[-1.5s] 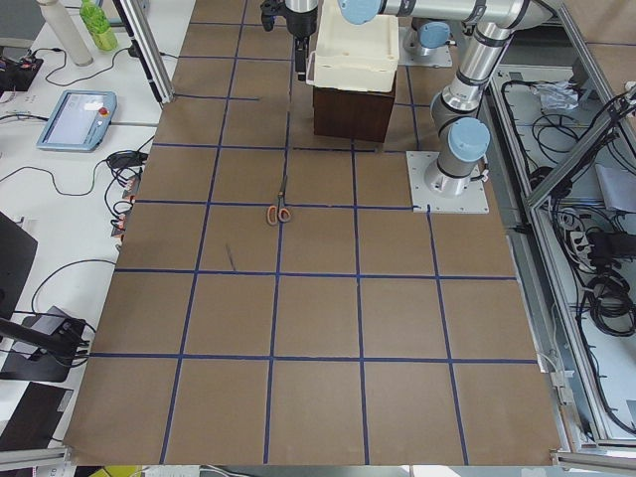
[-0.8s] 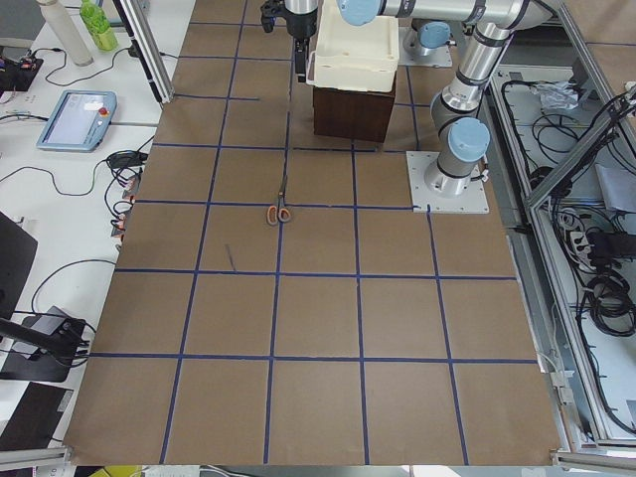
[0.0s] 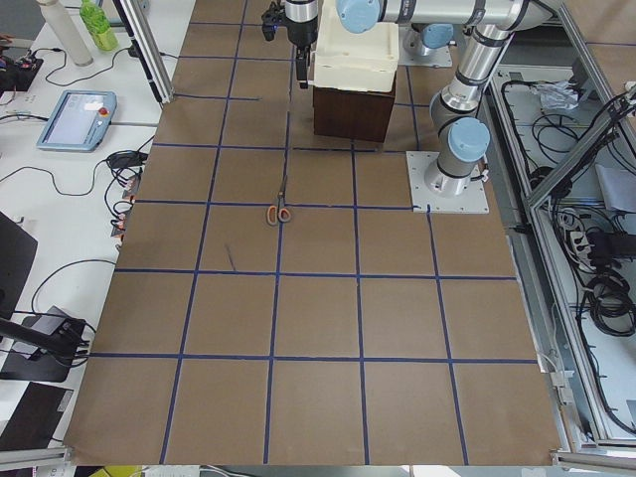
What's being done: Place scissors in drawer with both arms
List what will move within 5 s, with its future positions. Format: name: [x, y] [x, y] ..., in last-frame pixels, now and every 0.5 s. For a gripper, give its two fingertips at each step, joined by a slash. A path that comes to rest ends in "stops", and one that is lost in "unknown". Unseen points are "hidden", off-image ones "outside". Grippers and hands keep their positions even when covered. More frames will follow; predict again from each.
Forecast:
robot's left gripper: [304, 88]/[307, 67] [303, 89]/[305, 68] [303, 90]/[305, 70] [296, 112]/[303, 90] [283, 151]/[301, 132] [273, 179]/[299, 167] [276, 192]/[303, 186] [275, 200]/[302, 196] [269, 197]/[295, 195] [265, 198]/[290, 198] [267, 200]/[291, 200]
robot's right gripper: outside [284, 2]/outside [279, 15]/[269, 4] [278, 36]/[266, 30] [300, 52]/[288, 50] [307, 52]/[291, 54] [310, 56]/[292, 58] [312, 57]/[293, 59] [315, 59]/[296, 62] stops

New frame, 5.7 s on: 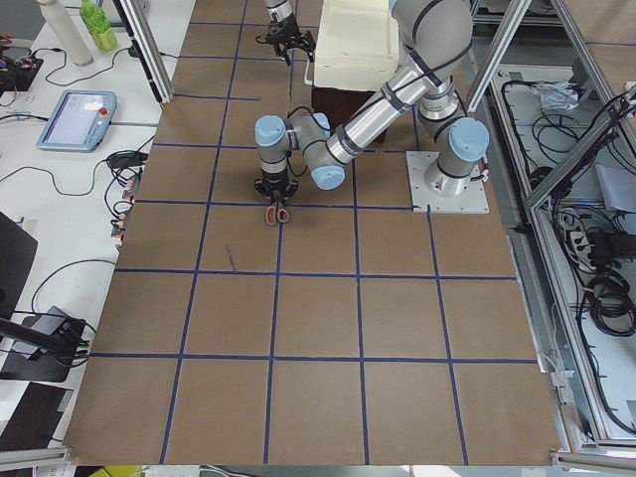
orange-handled scissors: [277, 204] [276, 201] [275, 199] [274, 197] [275, 197] [277, 191] [279, 184] [279, 175] [278, 165] [280, 148] [284, 124]
wooden drawer with white handle: [334, 71] [332, 71] [330, 71] [327, 71] [324, 71] [320, 71] [316, 71] [312, 71] [308, 71] [304, 71] [300, 71]
robot's left gripper: [274, 202]/[284, 202] [273, 201]/[282, 201] [270, 196]/[279, 197] [271, 195]/[281, 195] [272, 195]/[281, 195] [273, 191]/[282, 191] [275, 183]/[284, 182] [274, 172]/[283, 171] [274, 165]/[283, 164] [273, 154]/[282, 153] [275, 123]/[285, 122]
robot's right gripper: [312, 63]/[292, 66] [310, 63]/[289, 65] [306, 62]/[286, 64] [303, 62]/[283, 64] [302, 63]/[281, 65] [297, 63]/[277, 65] [293, 63]/[272, 64] [289, 63]/[269, 64] [284, 62]/[264, 63] [281, 62]/[261, 62] [278, 62]/[258, 62]

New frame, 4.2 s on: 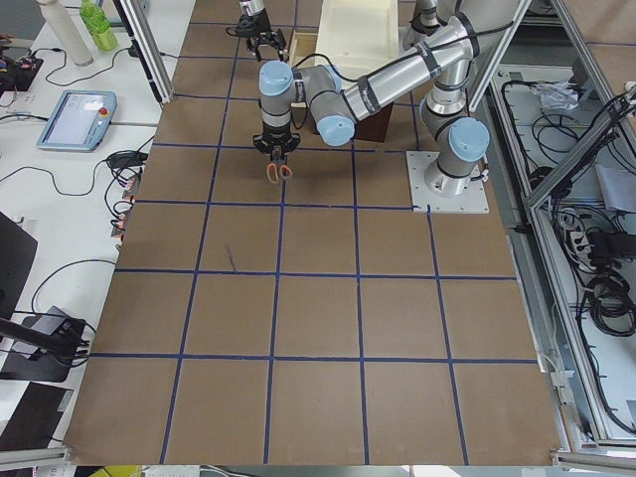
orange-handled scissors: [278, 161] [282, 137] [286, 113] [289, 93] [291, 83] [293, 73] [293, 69] stops
wooden drawer with white handle: [306, 71] [302, 71] [299, 71] [296, 71] stops
robot's left gripper: [273, 160]/[282, 159] [273, 142]/[282, 141] [279, 110]/[289, 109] [284, 93]/[294, 93] [288, 82]/[297, 81] [288, 73]/[297, 71] [287, 69]/[297, 68] [287, 66]/[296, 65] stops
robot's right gripper: [282, 62]/[262, 62] [280, 62]/[260, 62] [276, 61]/[257, 62] [273, 62]/[254, 62] [270, 62]/[251, 62] [268, 63]/[249, 62] [266, 62]/[247, 61] [266, 56]/[247, 55] [265, 33]/[245, 31] outside outside

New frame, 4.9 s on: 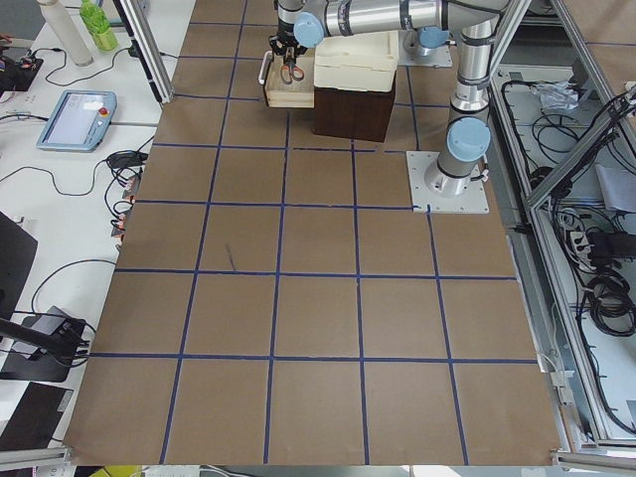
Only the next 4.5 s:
orange-handled scissors: [290, 65] [292, 70] [295, 76] stops
robot's left gripper: [286, 63]/[294, 63] [291, 64]/[300, 64] [287, 60]/[307, 59] [289, 66]/[314, 59] [296, 82]/[313, 66] [310, 78]/[313, 58] stops

